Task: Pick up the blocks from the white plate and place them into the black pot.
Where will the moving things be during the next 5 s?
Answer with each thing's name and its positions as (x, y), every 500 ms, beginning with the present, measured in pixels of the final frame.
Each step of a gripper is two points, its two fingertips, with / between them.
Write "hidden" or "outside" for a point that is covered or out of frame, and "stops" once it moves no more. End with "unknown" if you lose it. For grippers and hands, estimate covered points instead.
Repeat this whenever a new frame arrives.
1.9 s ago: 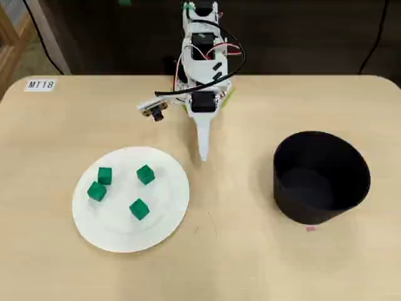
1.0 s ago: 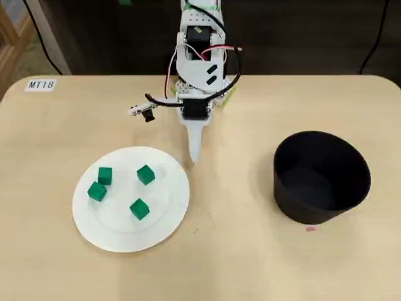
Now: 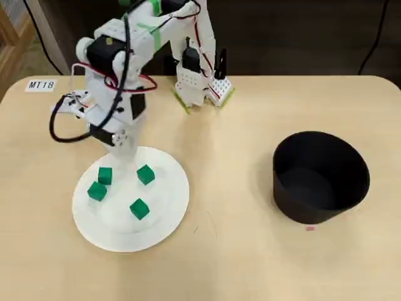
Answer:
green block: (105, 176) (105, 176) (105, 176) (105, 176) (105, 176) (105, 176) (104, 177) (147, 176) (219, 175) (292, 173) (316, 181)
gripper: (130, 159)/(130, 159) (115, 143)/(115, 143) (117, 158)/(100, 162) (120, 166)/(94, 171) (118, 163)/(97, 166) (124, 164)/(103, 169) (114, 176)/(104, 178) (108, 174)/(97, 177) (169, 207)/(160, 214) (314, 192)/(319, 200) (323, 163)/(330, 170)

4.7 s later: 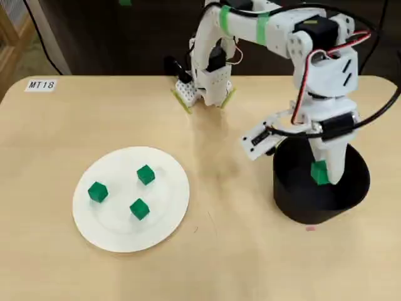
green block: (321, 172) (312, 187) (311, 194) (321, 190) stops
green block: (98, 192) (98, 192) (98, 192) (98, 192) (98, 192) (98, 192) (100, 193) (108, 195) (111, 197) stops
gripper: (327, 172)/(334, 179) (316, 164)/(322, 171) (301, 172)/(303, 174) (130, 185)/(130, 185) (106, 167)/(106, 167) (104, 180)/(83, 191) (109, 182)/(91, 193) (104, 190)/(102, 192) (119, 191)/(98, 209) (121, 188)/(99, 208) (128, 191)/(102, 203)

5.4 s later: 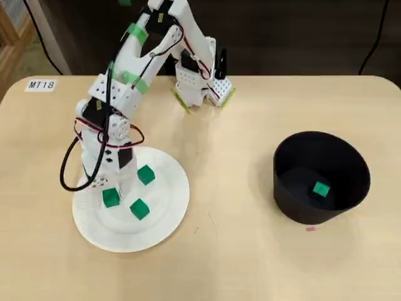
green block: (111, 198) (105, 201) (138, 223) (253, 173) (335, 143) (323, 166) (304, 191) (295, 194) stops
gripper: (120, 198)/(99, 206) (110, 204)/(100, 207) (147, 224)/(143, 232) (323, 147)/(334, 152) (331, 147)/(341, 153) (323, 172)/(332, 178) (316, 166)/(334, 180) (289, 142)/(294, 144) (183, 171)/(180, 178) (154, 184)/(137, 201) (157, 184)/(130, 201)

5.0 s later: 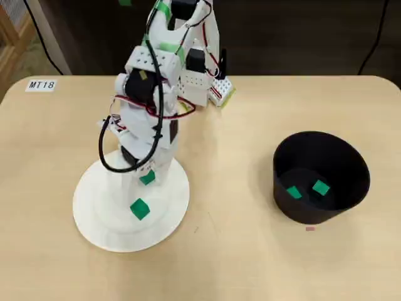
green block: (321, 189) (321, 189) (321, 189) (321, 189) (321, 189) (321, 189) (321, 189) (320, 193) (318, 201) stops
green block: (139, 209) (139, 209) (139, 209) (140, 209) (181, 218) (239, 199) (298, 172) (322, 169) (323, 184) stops
gripper: (157, 184)/(130, 201) (153, 187)/(123, 207) (147, 200)/(121, 222) (145, 207)/(137, 214) (163, 224)/(159, 232) (298, 177)/(305, 183) (321, 159)/(330, 164) (322, 164)/(350, 179) (230, 173)/(230, 173) (153, 163)/(153, 163) (147, 153)/(146, 153)

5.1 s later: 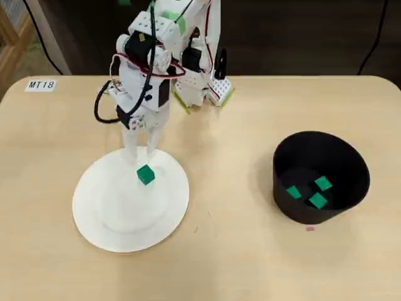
green block: (145, 174) (145, 174) (145, 174) (143, 179) (138, 186) (246, 158) (325, 143) (315, 164) (302, 177) stops
gripper: (148, 152)/(136, 157) (152, 157)/(131, 168) (151, 165)/(129, 179) (153, 171)/(135, 184) (143, 183)/(135, 189) (250, 175)/(251, 179) (333, 147)/(342, 149) (314, 158)/(331, 167) (292, 164)/(293, 164) (208, 154)/(208, 154) (201, 157)/(201, 157)

